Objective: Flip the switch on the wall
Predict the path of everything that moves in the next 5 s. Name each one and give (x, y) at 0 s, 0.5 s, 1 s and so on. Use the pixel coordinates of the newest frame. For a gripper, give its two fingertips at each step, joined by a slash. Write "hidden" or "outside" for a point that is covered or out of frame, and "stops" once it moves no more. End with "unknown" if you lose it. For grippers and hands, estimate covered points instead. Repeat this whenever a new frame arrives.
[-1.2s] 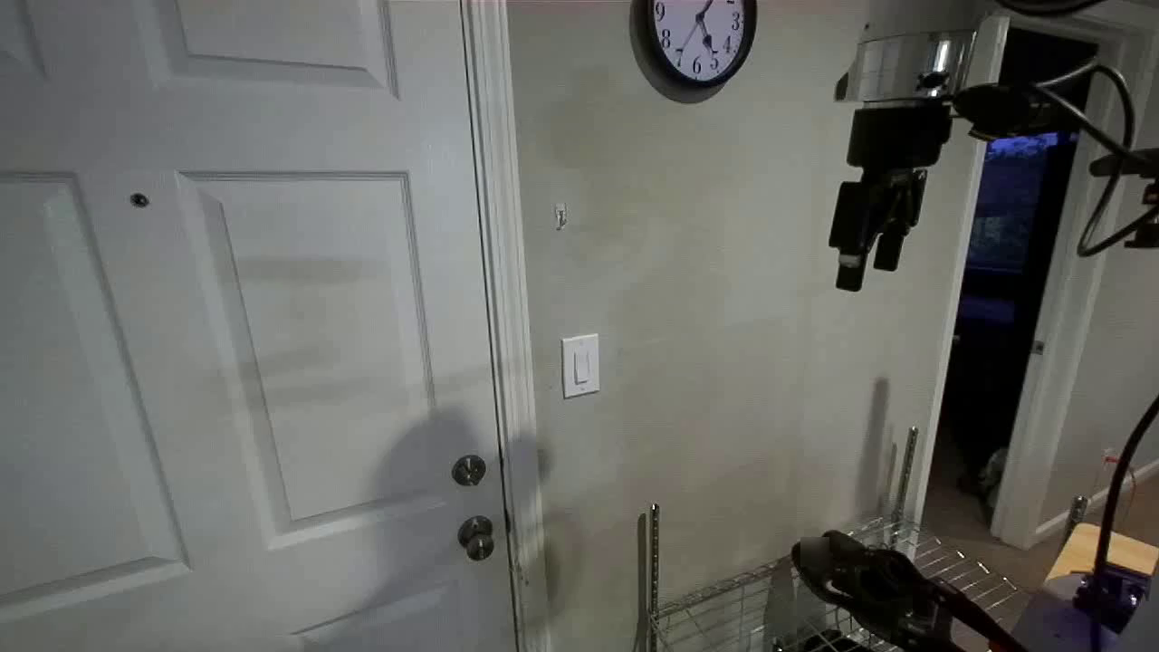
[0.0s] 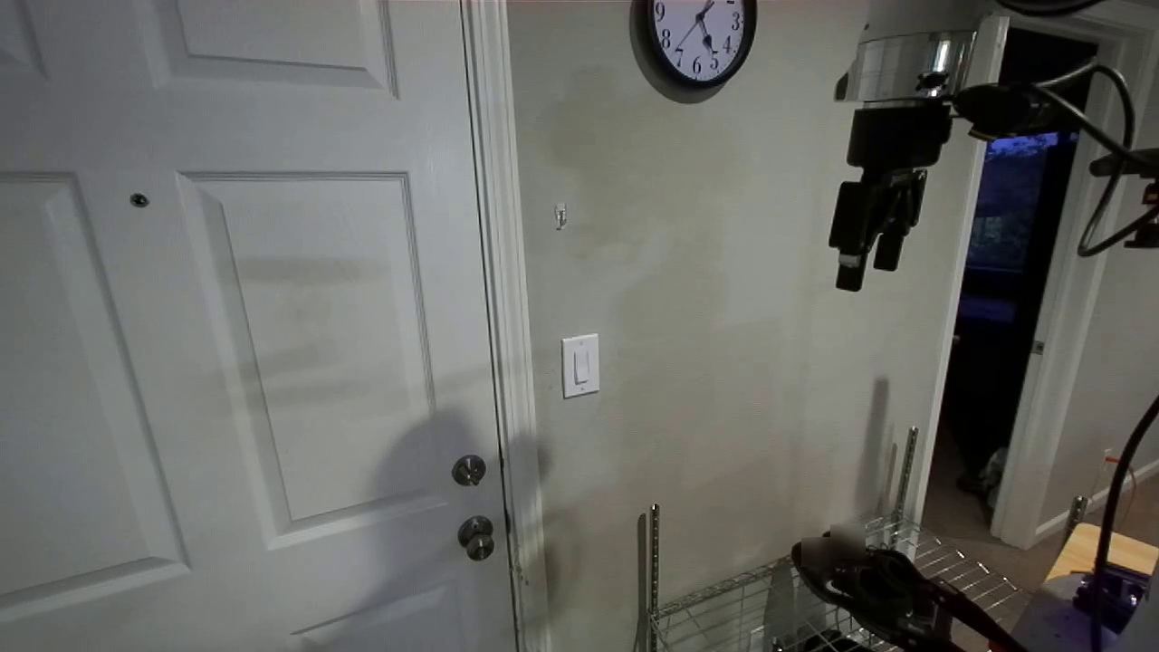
black robot gripper: (847, 288)/(884, 268) (847, 289)/(884, 269) (800, 309)/(836, 287) (741, 329)/(775, 304) (709, 338)/(741, 312) (705, 339)/(738, 314) (696, 342)/(727, 319) (671, 349)/(698, 332) (645, 355)/(668, 346) (624, 361)/(641, 360) (605, 367)/(619, 374)

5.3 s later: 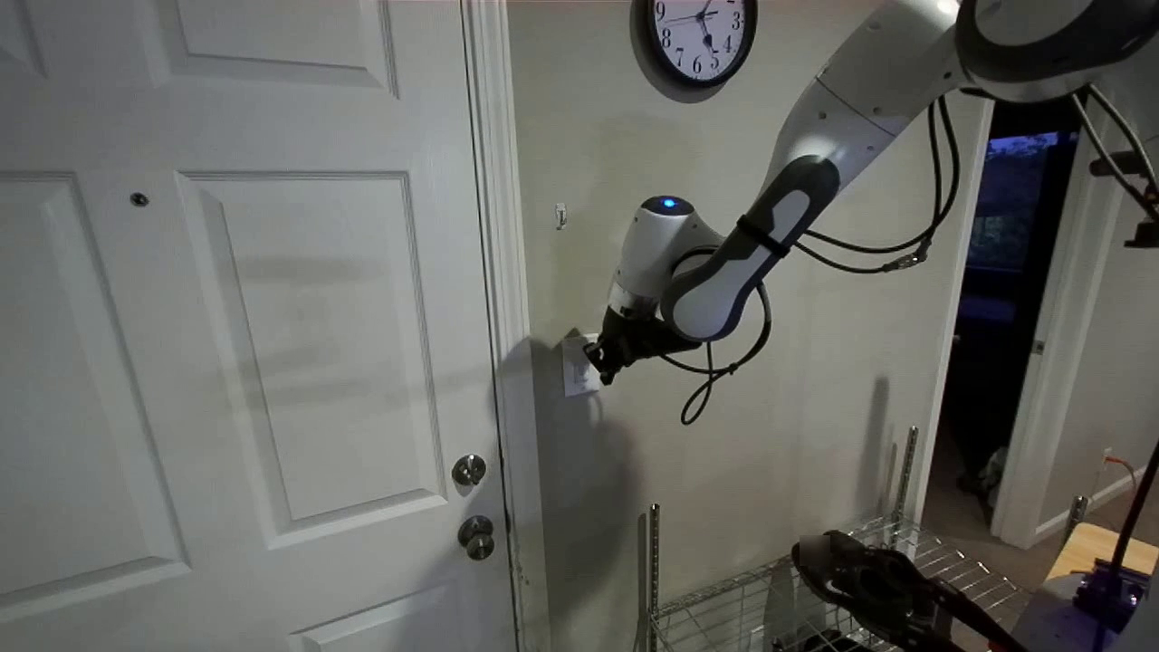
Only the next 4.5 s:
black robot gripper: (596, 369)/(607, 382) (588, 371)/(599, 385) (579, 373)/(590, 388) (578, 367)/(588, 381) (576, 360)/(585, 375) (577, 363)/(587, 378) (578, 366)/(590, 382) (581, 369)/(594, 386) (579, 366)/(591, 382) (570, 366)/(581, 382)

